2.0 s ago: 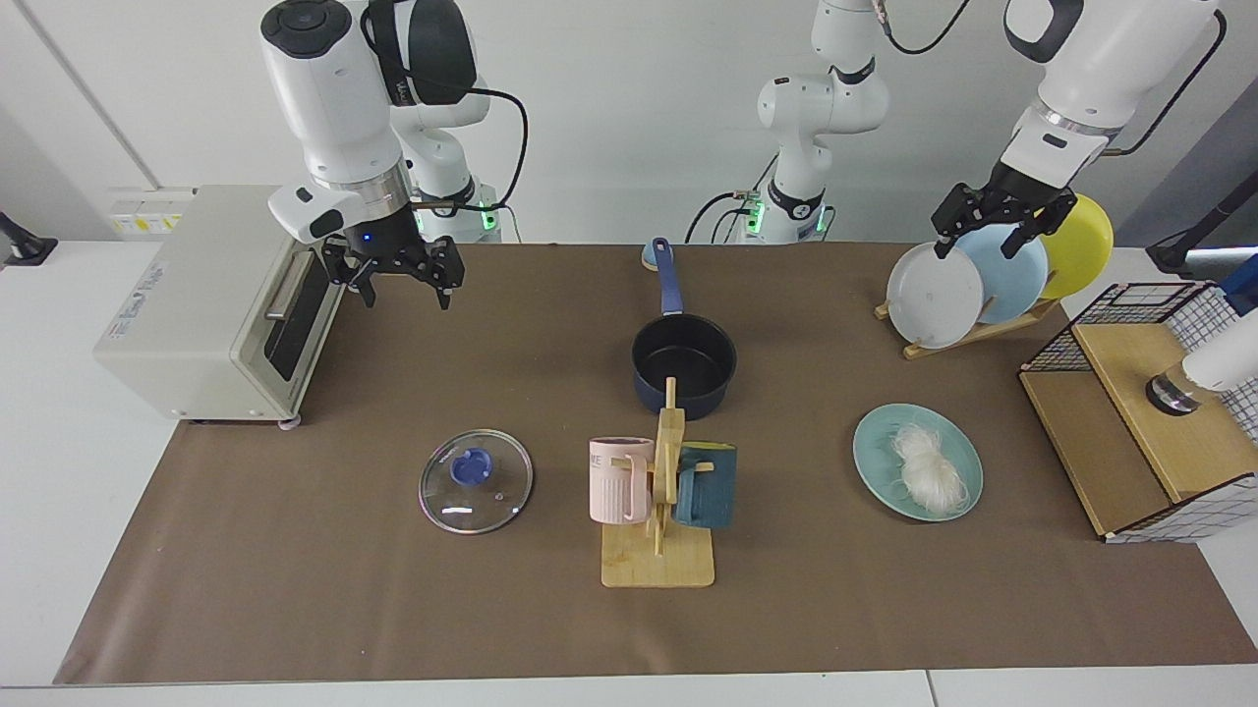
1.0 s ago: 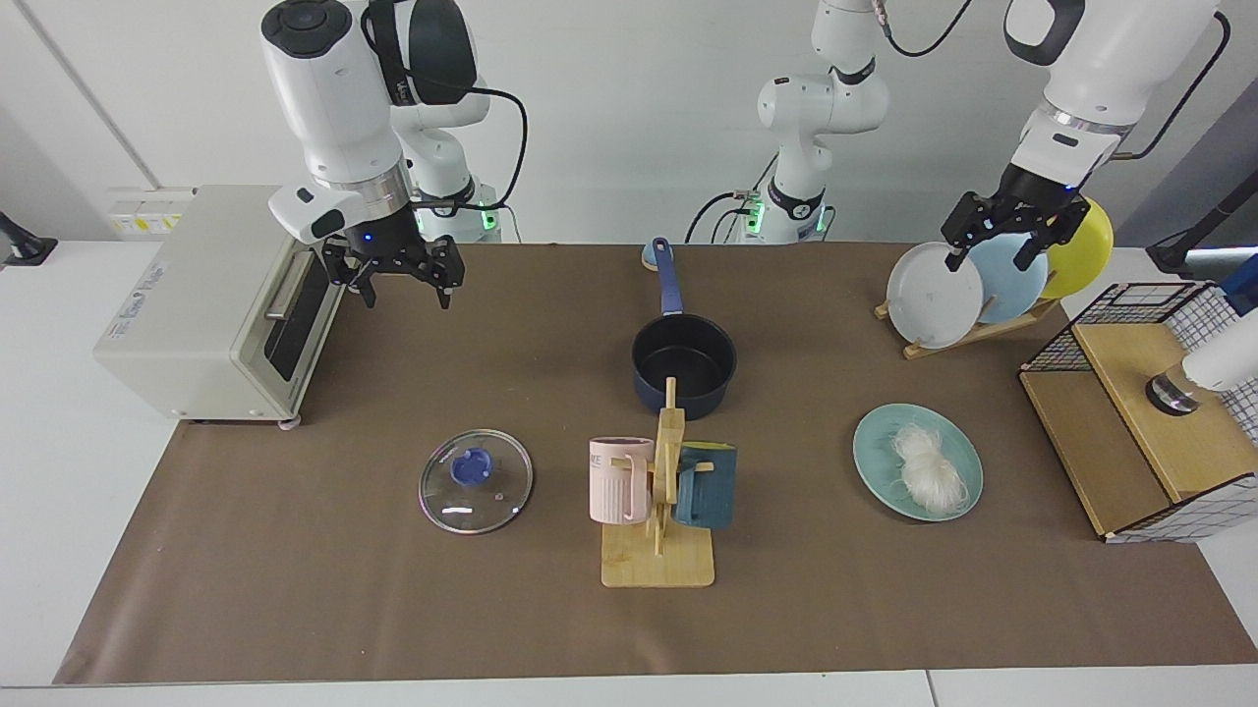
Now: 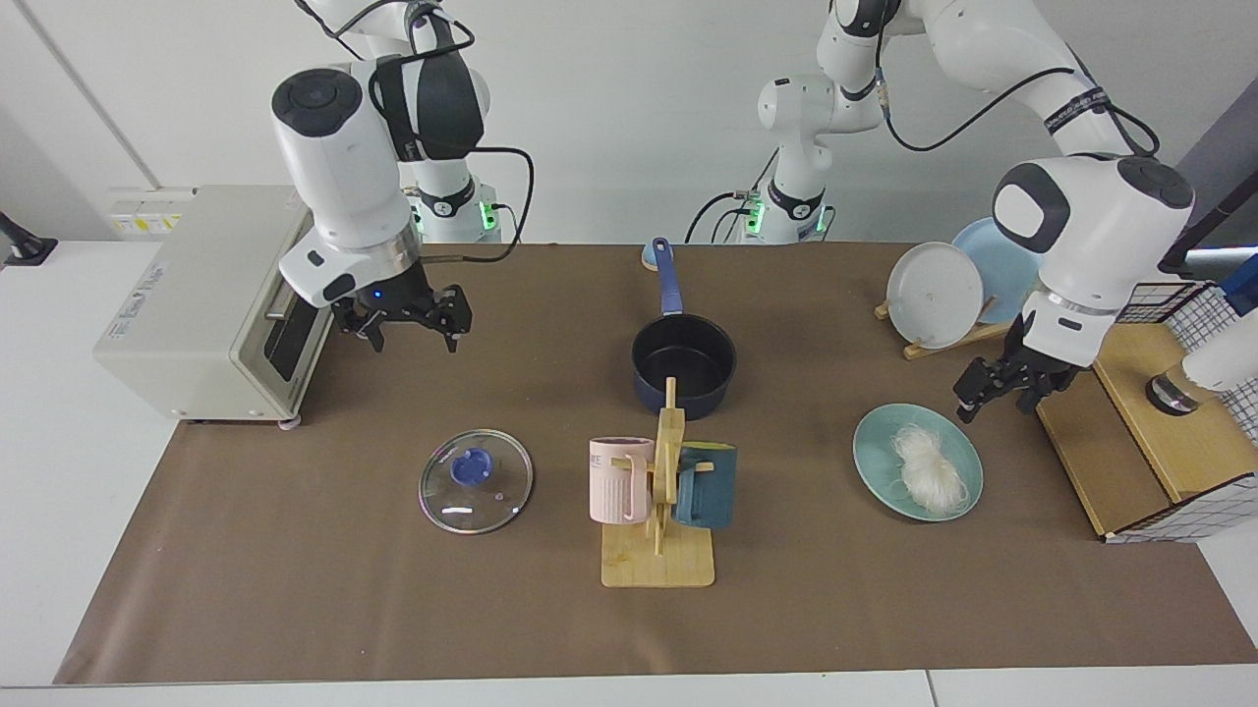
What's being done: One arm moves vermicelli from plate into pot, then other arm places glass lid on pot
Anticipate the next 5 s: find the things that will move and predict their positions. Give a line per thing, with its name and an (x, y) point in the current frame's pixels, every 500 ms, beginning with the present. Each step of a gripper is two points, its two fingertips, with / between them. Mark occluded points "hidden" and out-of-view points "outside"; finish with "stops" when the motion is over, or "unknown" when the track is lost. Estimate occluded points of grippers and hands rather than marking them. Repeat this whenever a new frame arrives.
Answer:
white vermicelli bundle: (928, 469) (928, 469) (928, 470) (930, 473) (931, 441) (838, 346) (738, 319) (701, 332) (690, 360) stops
glass lid with blue knob: (476, 481) (476, 481) (476, 481) (476, 481) (476, 481) (476, 481) (475, 479) (465, 449) (458, 396) (454, 373) (455, 361)
robot's left gripper: (966, 417)/(1021, 409) (932, 469)/(983, 459) (907, 476)/(956, 468) (906, 477)/(930, 473) (908, 448)/(930, 444) (816, 349)/(840, 344) (713, 312)/(736, 310) (679, 324)/(701, 322) (668, 355)/(689, 353) (667, 366)/(690, 364) (678, 341)/(728, 336)
robot's right gripper: (383, 347)/(452, 347) (420, 437)/(484, 434) (440, 482)/(500, 479) (449, 482)/(506, 476) (446, 477)/(501, 469) (455, 476)/(495, 471) (454, 475)/(494, 469) (443, 441)/(486, 436) (433, 383)/(478, 379) (431, 362)/(475, 357) (431, 350)/(475, 345)

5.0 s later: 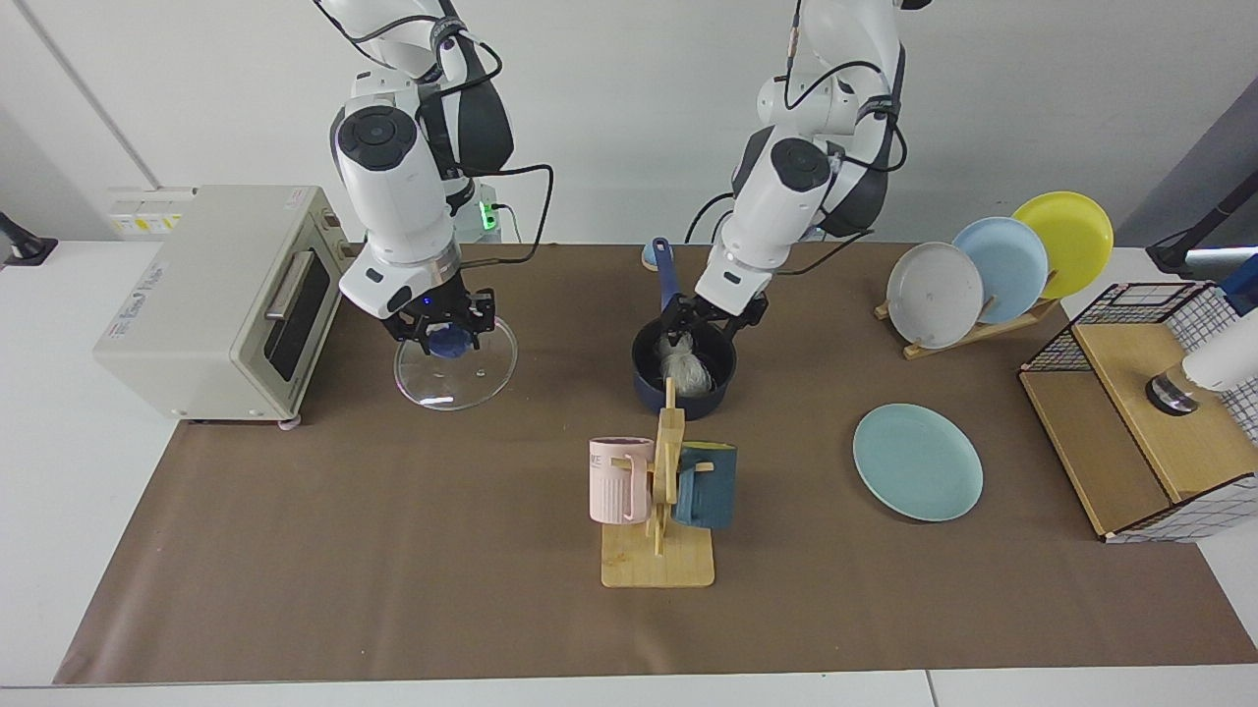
glass lid with blue knob: (454, 361) (516, 346) (605, 332) (651, 339) (677, 340) (682, 344) stops
robot's left gripper: (676, 342)/(726, 337) (815, 287)/(870, 284) (923, 273)/(982, 272) (937, 282)/(998, 281) stops
robot's right gripper: (431, 350)/(475, 346) (497, 333)/(539, 327) (596, 322)/(635, 320) (642, 333)/(680, 333) (662, 328)/(699, 328) (668, 334)/(704, 333) (665, 337)/(702, 337) stops

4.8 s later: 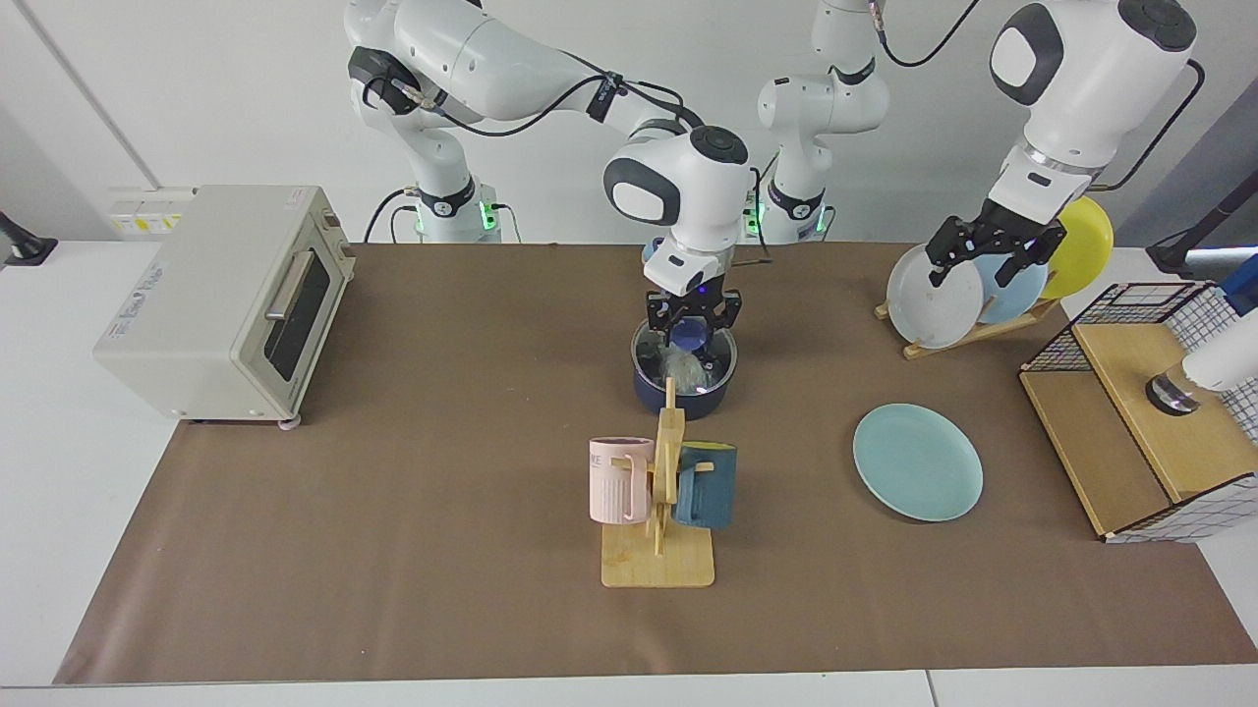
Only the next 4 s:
robot's right gripper: (668, 345)/(705, 344) (659, 345)/(712, 344) (660, 334)/(713, 333) (639, 290)/(697, 296) (549, 275)/(616, 280) (450, 323)/(518, 333) (379, 334)/(448, 339) (363, 297)/(432, 302) (344, 303)/(411, 302)

